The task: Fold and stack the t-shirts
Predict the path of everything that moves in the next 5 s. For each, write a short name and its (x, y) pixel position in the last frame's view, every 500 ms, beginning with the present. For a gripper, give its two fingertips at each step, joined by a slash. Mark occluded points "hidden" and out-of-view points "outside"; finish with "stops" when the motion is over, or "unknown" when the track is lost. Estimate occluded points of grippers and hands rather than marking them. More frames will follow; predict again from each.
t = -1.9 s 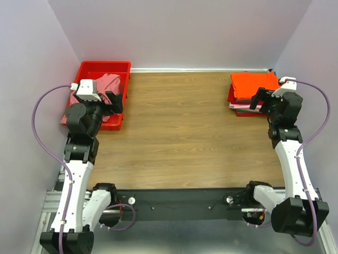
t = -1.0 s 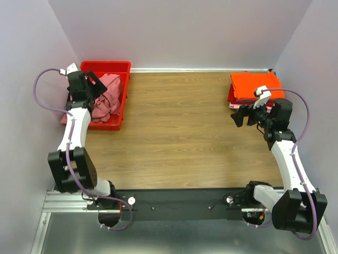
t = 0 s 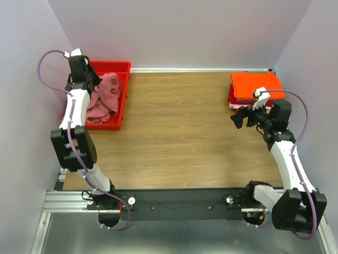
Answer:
salmon pink t-shirt: (104, 97) (111, 81) (131, 72) (154, 80) (163, 92) (161, 104) (161, 113) (161, 117) (163, 120) (163, 120) (178, 93)
robot's left gripper: (98, 77)/(98, 77) (93, 23)/(93, 23) outside (151, 4)/(151, 4) (177, 30)/(177, 30) (180, 52)/(180, 52) (180, 72)/(180, 72) (180, 79)/(180, 79) (178, 88)/(179, 89) (197, 85)/(197, 85) (208, 37)/(208, 37)

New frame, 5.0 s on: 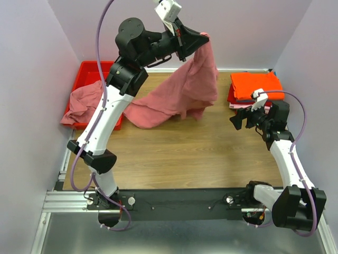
salmon pink t-shirt: (178, 93) (202, 106) (187, 123) (189, 125) (186, 123) (185, 123) (186, 124) (180, 105) (198, 100) (195, 119) (181, 127)
robot's left gripper: (208, 37)/(208, 37) (201, 44)/(201, 44) (158, 88)/(170, 90) (153, 99)/(167, 103) (172, 123)/(182, 127) (180, 126)/(183, 127) (178, 126)/(178, 126) (152, 76)/(152, 76) (117, 71)/(117, 71) (128, 69)/(128, 69) (135, 69)/(149, 68)
robot's right gripper: (231, 118)/(246, 111) (231, 118)/(246, 111) (229, 120)/(244, 113) (222, 136)/(231, 126) (220, 133)/(229, 126) (218, 128)/(223, 125) (222, 120)/(222, 120) (244, 62)/(244, 62) (289, 41)/(289, 41) (248, 53)/(248, 53) (218, 77)/(230, 72)

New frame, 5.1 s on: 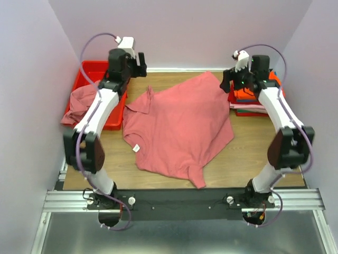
salmon pink t-shirt: (178, 129) (178, 129) (178, 129) (180, 130) (188, 141) stops
robot's left gripper: (129, 65)/(146, 65) (132, 97)/(148, 102) (135, 109)/(149, 115) (142, 116)/(154, 121) (164, 134)/(175, 139) (163, 148)/(173, 152) (164, 151)/(175, 155) (164, 148)/(174, 152) stops
robot's right gripper: (219, 86)/(233, 80) (225, 138)/(233, 133) (229, 139)/(230, 139) (234, 144)/(234, 144) (244, 161)/(245, 159) (234, 142)/(245, 136) (242, 141)/(250, 140) (243, 135)/(243, 135) (216, 144)/(218, 142) (225, 140)/(231, 136) (226, 146)/(228, 146)

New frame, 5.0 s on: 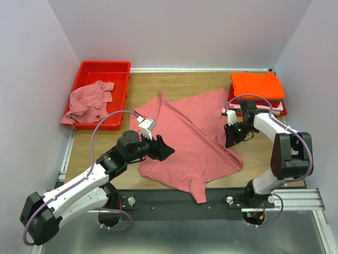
robot's right gripper: (226, 146)/(228, 146) (236, 136)/(236, 136) (216, 147)/(216, 146) (215, 143)/(218, 138) (225, 143)/(230, 139) (233, 157)/(236, 152) (219, 157)/(220, 154) (199, 158)/(199, 158) (221, 153)/(225, 143) (224, 161)/(226, 151) (220, 154)/(223, 145)

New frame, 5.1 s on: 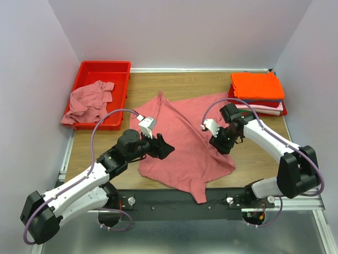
robot's left gripper: (164, 144)/(175, 148) (164, 144)/(175, 148) (164, 144)/(175, 148) (164, 134)/(176, 138) (148, 114)/(162, 114) (149, 107)/(157, 110) (149, 113)/(156, 116) (152, 118)/(158, 121) stops
robot's right gripper: (219, 154)/(222, 145) (223, 144)/(223, 144) (249, 148)/(249, 148) (265, 163)/(270, 157) (250, 144)/(261, 133) (217, 134)/(220, 129) stops

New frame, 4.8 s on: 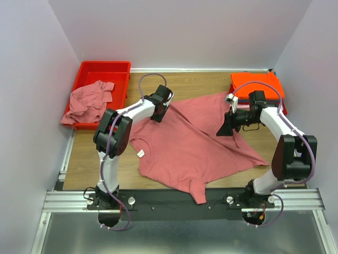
salmon pink t-shirt: (190, 143) (190, 143) (190, 143) (190, 143) (191, 143) (188, 144) (184, 145) stops
robot's left gripper: (152, 118)/(158, 120) (153, 115)/(158, 118) (153, 117)/(158, 120) (155, 118)/(155, 118) (147, 117)/(147, 117) (136, 102)/(136, 102) (131, 95)/(131, 95) (129, 96)/(129, 96) (132, 97)/(132, 97) (133, 98)/(133, 98) (135, 99)/(135, 99)
robot's right gripper: (217, 134)/(221, 129) (217, 134)/(221, 129) (217, 134)/(221, 129) (217, 134)/(221, 129) (218, 132)/(223, 127) (198, 126)/(203, 120) (191, 126)/(192, 125) (188, 122)/(190, 119) (179, 112)/(181, 106) (160, 114)/(164, 105) (147, 115)/(152, 106)

